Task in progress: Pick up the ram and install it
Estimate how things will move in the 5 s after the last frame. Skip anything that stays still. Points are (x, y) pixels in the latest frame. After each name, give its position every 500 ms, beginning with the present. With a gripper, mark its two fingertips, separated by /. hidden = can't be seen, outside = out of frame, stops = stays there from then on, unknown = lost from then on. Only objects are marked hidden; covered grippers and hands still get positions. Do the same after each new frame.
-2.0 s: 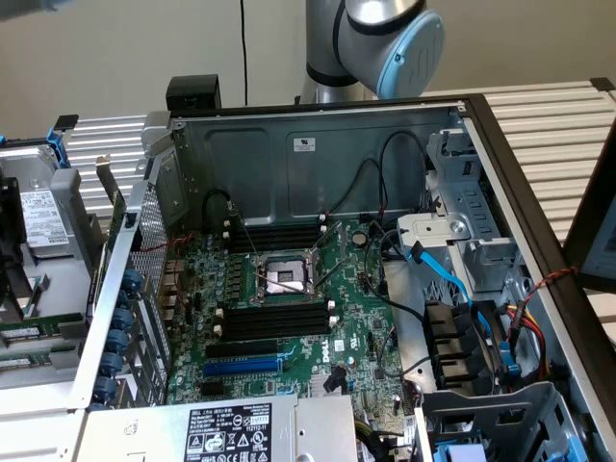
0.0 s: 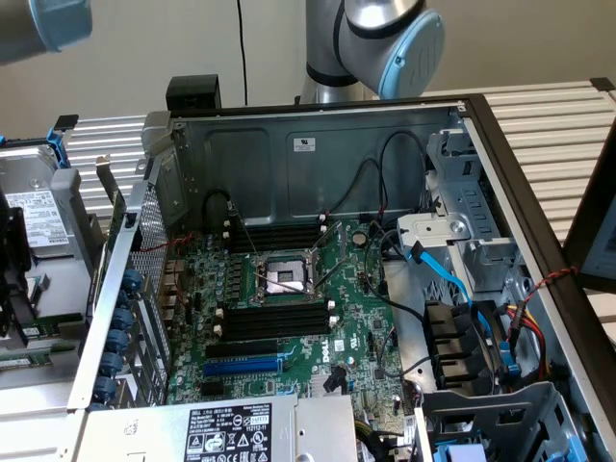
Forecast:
green RAM stick: (20, 360) (20, 360) (20, 360) (20, 360) (20, 360) (20, 360) (20, 360) (14, 349) (7, 335) (5, 318) (3, 302)
black two-finger gripper: (13, 348)/(27, 322) (13, 355)/(28, 330) (13, 361)/(29, 337) (13, 368)/(30, 344) (14, 371)/(31, 349) (16, 369)/(31, 352) (25, 362)/(31, 354) (23, 350)/(27, 344) (18, 336)/(22, 330) (13, 319)/(16, 313) (8, 301)/(10, 296)

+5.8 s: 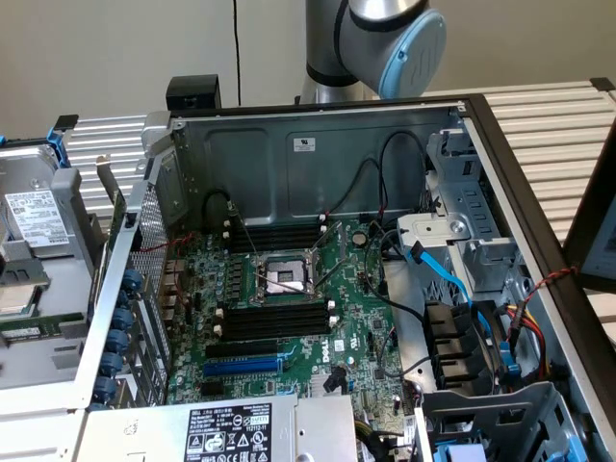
green RAM stick: (0, 276) (0, 256) (0, 235) (0, 214) (6, 190) (17, 167) (37, 152) (60, 144) (82, 142) (107, 140) (133, 140)
black two-finger gripper: (0, 273)/(0, 268) (0, 253)/(0, 247) (2, 233)/(4, 227) (6, 212)/(10, 206) (14, 188)/(18, 182) (26, 166)/(30, 160) (46, 151)/(49, 145) (70, 143)/(73, 138) (96, 141)/(99, 135) (122, 139)/(125, 133) (148, 138)/(151, 132)

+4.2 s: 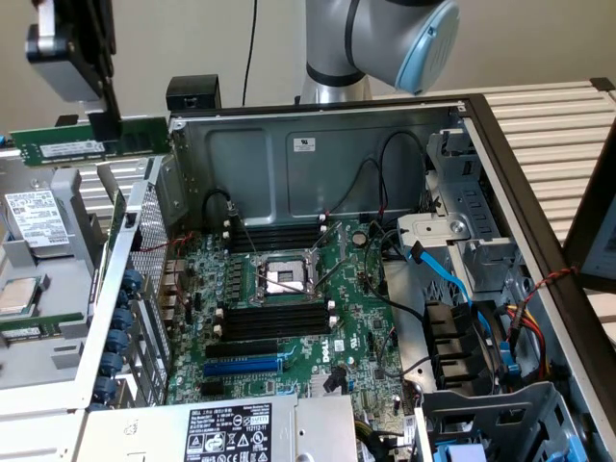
green RAM stick: (91, 141) (117, 140) (142, 140) (166, 140) (190, 140) (205, 145) (221, 151) (236, 157) (252, 162) (261, 168) (263, 172)
black two-finger gripper: (107, 140)/(110, 134) (133, 138)/(136, 133) (158, 138)/(161, 132) (182, 138)/(184, 132) (206, 138)/(208, 132) (222, 144)/(223, 138) (237, 149)/(238, 144) (253, 155)/(253, 150) (268, 161)/(268, 155) (277, 166)/(278, 161) (279, 170)/(280, 165)

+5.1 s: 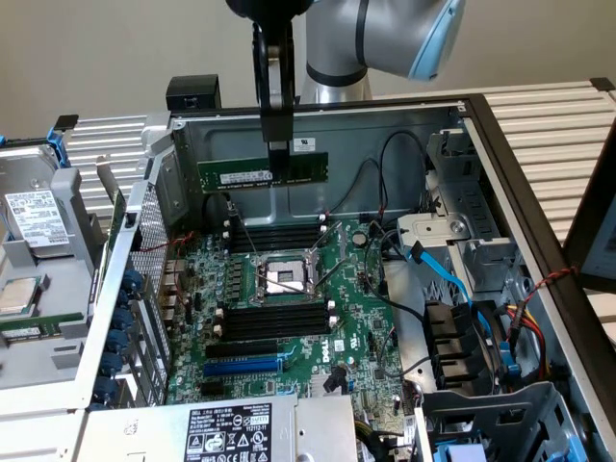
green RAM stick: (264, 172) (263, 176) (263, 181) (262, 185) (263, 193) (263, 201) (263, 202) (264, 207) (265, 212) (266, 218) (267, 223)
black two-finger gripper: (279, 171)/(280, 166) (279, 176)/(279, 170) (278, 180)/(279, 174) (278, 185)/(278, 179) (278, 192)/(279, 186) (279, 200)/(279, 194) (278, 202)/(278, 196) (279, 206)/(279, 201) (280, 212)/(280, 206) (280, 217)/(281, 211) (282, 222)/(282, 217)

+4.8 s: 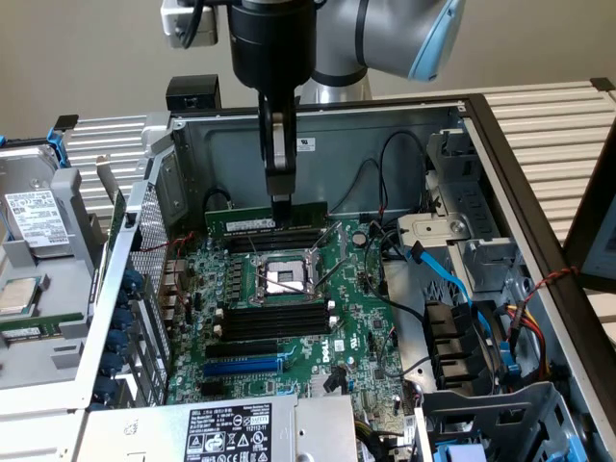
green RAM stick: (267, 221) (268, 226) (269, 231) (271, 237) (273, 245) (274, 253) (274, 261) (275, 267) (275, 273) (275, 278) (276, 283)
black two-finger gripper: (281, 220)/(282, 215) (283, 225)/(283, 219) (284, 229)/(284, 224) (286, 235)/(286, 229) (288, 243)/(288, 237) (288, 252)/(288, 246) (288, 261)/(288, 255) (288, 267)/(288, 261) (288, 273)/(288, 267) (289, 278)/(289, 272) (288, 283)/(288, 277)

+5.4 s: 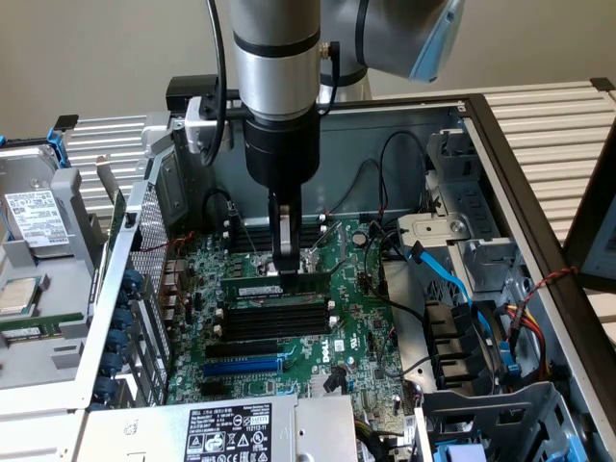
green RAM stick: (276, 287) (276, 289) (276, 291) (276, 293) (275, 296) (275, 298) (275, 301) (274, 304) (274, 305) stops
black two-finger gripper: (288, 287)/(288, 281) (288, 289)/(288, 283) (288, 291)/(288, 285) (288, 293)/(288, 288) (288, 296)/(288, 290) (288, 298)/(288, 292) (287, 301)/(287, 295) (287, 304)/(287, 298) (286, 305)/(286, 300) stops

